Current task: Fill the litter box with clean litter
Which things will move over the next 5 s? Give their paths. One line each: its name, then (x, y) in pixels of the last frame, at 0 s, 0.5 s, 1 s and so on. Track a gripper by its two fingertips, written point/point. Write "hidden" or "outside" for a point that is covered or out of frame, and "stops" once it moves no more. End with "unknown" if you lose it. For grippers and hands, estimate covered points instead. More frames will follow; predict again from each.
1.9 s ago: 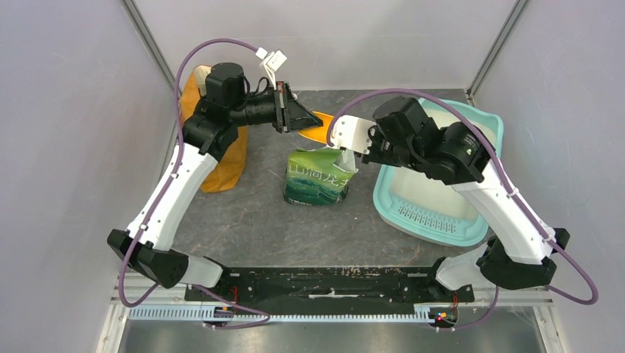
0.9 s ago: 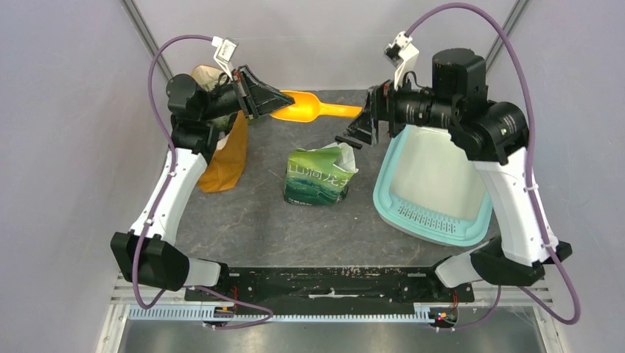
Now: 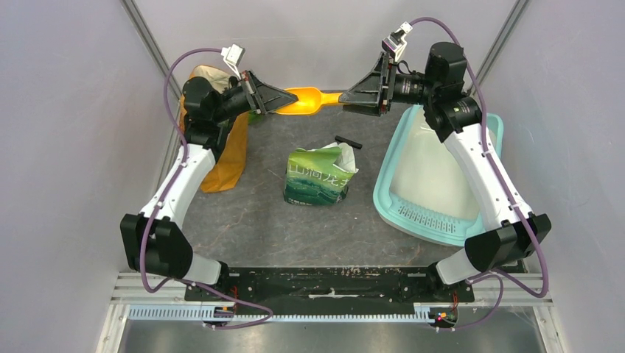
orange plastic scoop: (319, 100) (323, 104) (324, 105) (324, 105) (325, 107) (325, 110) (326, 112) (326, 113) (337, 112) (358, 111) (379, 109)
robot's left gripper: (297, 97)/(297, 97) (301, 101)/(301, 101) (301, 101)/(301, 101) (302, 102)/(302, 102) (302, 101)/(302, 101) (302, 104)/(303, 103) (303, 107)/(303, 107) (305, 109)/(305, 109) (305, 109)/(305, 109) (304, 110)/(305, 109) (276, 103)/(285, 111)
robot's right gripper: (340, 98)/(343, 106) (339, 102)/(342, 109) (339, 107)/(342, 112) (339, 107)/(342, 112) (340, 103)/(343, 108) (342, 103)/(346, 111) (343, 109)/(347, 116) (342, 110)/(345, 116) (342, 110)/(345, 116) (343, 113)/(344, 116) (389, 99)/(391, 101)

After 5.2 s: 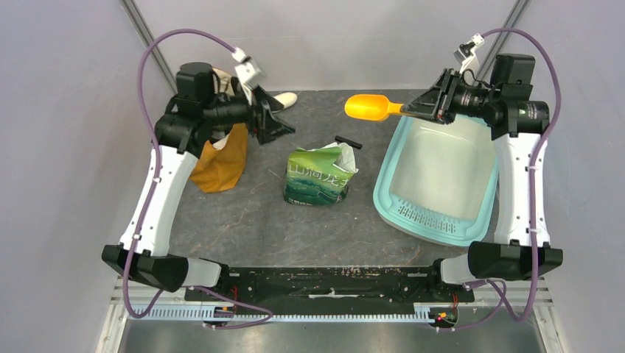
orange plastic scoop: (387, 108) (382, 146) (372, 150) (364, 149) (359, 151) (354, 154) (353, 157) (349, 163) (343, 168) (341, 170) (346, 166)
robot's left gripper: (286, 108)/(296, 128) (307, 135)/(310, 161) (311, 149)/(312, 167) (300, 150)/(302, 166) (300, 157)/(302, 171) (310, 161)/(310, 167) (317, 169)/(317, 169) (316, 168)/(316, 168) (317, 167)/(317, 167) (321, 168)/(321, 168) (325, 162)/(325, 162)
robot's right gripper: (402, 109)/(405, 111) (399, 146)/(404, 146) (383, 144)/(387, 145) (371, 142)/(376, 143) (361, 143)/(366, 144) (354, 148)/(360, 148) (356, 152)/(362, 151) (347, 159)/(353, 159) (341, 168)/(347, 168) (333, 174)/(338, 175) (336, 163)/(339, 166)

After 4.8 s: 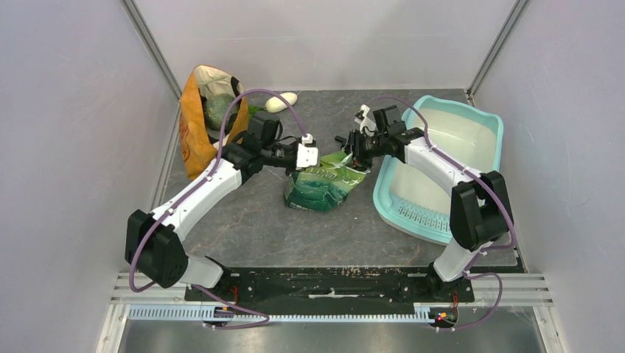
orange plastic scoop: (341, 169) (355, 162) (372, 156) (393, 158) (414, 159) (421, 161) (430, 163) (451, 165) (469, 168) (475, 163) (460, 146)
green litter bag: (323, 181) (335, 173) (346, 166) (350, 164) (354, 162) (356, 161) stops
robot's left gripper: (323, 165)/(323, 165) (332, 156)/(332, 156) (345, 147)/(345, 147) (351, 146)/(351, 146) (354, 144)/(354, 144) stops
robot's right gripper: (332, 168)/(336, 170) (348, 158)/(351, 161) (384, 148)/(386, 152) (407, 152)/(408, 156) (424, 156)/(424, 160) (437, 162)/(436, 166) (446, 167)/(445, 171) (468, 166)/(466, 170) (485, 174)/(486, 180) (472, 152)/(478, 155) (468, 142)/(474, 143)

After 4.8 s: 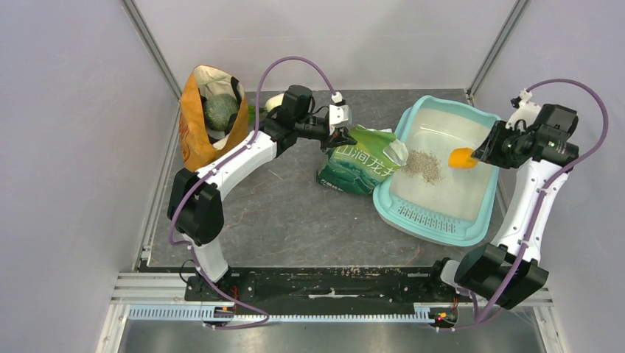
orange plastic scoop: (474, 156) (443, 143) (414, 145) (400, 151) (381, 154) (368, 161) (365, 158) (362, 156) (372, 150) (395, 145) (414, 148)
green litter bag: (360, 160) (360, 161) (358, 162) (356, 165) (352, 169) (349, 171) (347, 167) (345, 164) (350, 158) (358, 152) (361, 152)
robot's left gripper: (357, 142)/(357, 142) (357, 144)/(357, 144) (355, 146)/(355, 146) (352, 148)/(352, 148) (347, 150)/(347, 150) (342, 150)/(342, 150) (342, 150)/(342, 150) (343, 146)/(343, 146) (350, 140)/(350, 140) (360, 135)/(360, 135) (362, 134)/(362, 134)
robot's right gripper: (475, 155)/(481, 157) (446, 134)/(451, 136) (422, 141)/(427, 142) (398, 145)/(404, 145) (379, 152)/(385, 152) (364, 159)/(370, 159) (355, 161)/(360, 162) (354, 150)/(357, 153) (373, 142)/(374, 146) (401, 140)/(402, 144) (420, 147)/(420, 151)

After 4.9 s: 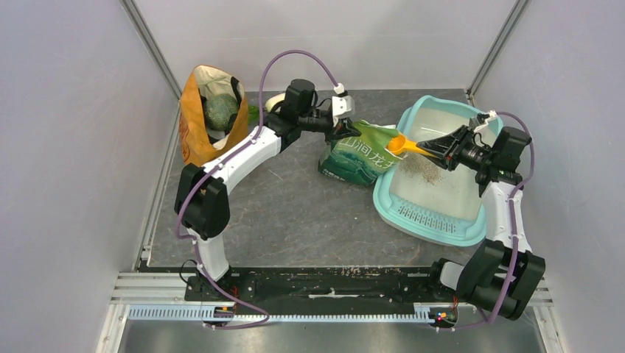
orange plastic scoop: (412, 147) (420, 152) (430, 156) (447, 162) (460, 170) (474, 179) (467, 147) (447, 127) (419, 143) (410, 136) (407, 139)
robot's left gripper: (362, 134)/(362, 134) (363, 132)/(363, 132) (364, 132)/(364, 132) (364, 132)/(364, 132) (364, 131)/(364, 131) (364, 132)/(364, 132) (364, 132)/(364, 132) (364, 133)/(364, 133) (362, 135)/(362, 135) (356, 142)/(356, 142) (353, 143)/(353, 143)
robot's right gripper: (418, 145)/(418, 149) (432, 151)/(432, 155) (447, 160)/(447, 164) (467, 163)/(466, 166) (482, 174)/(484, 178) (479, 180)/(484, 183) (474, 146)/(480, 148) (458, 124)/(462, 125) (426, 138)/(430, 140) (415, 130)/(420, 132) (415, 129)/(421, 131)

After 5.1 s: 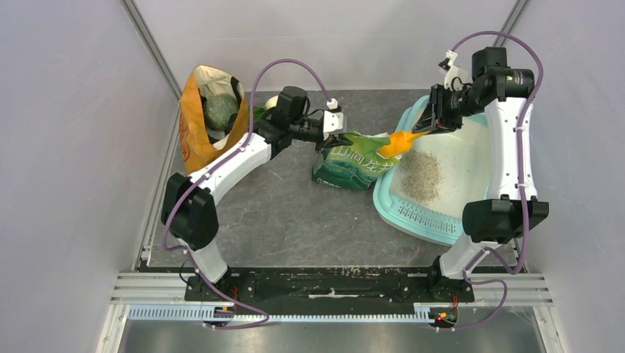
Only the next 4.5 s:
orange plastic scoop: (406, 139) (406, 132) (391, 150) (375, 157) (364, 160) (363, 159) (374, 155) (392, 156) (410, 156) (423, 156)
robot's right gripper: (414, 131)/(419, 132) (413, 121)/(418, 122) (395, 140)/(401, 140) (374, 152)/(380, 152) (364, 160)/(370, 160) (359, 159)/(362, 160) (375, 149)/(377, 152) (405, 150)/(407, 153) (421, 153)/(422, 157) (438, 156)/(437, 160)

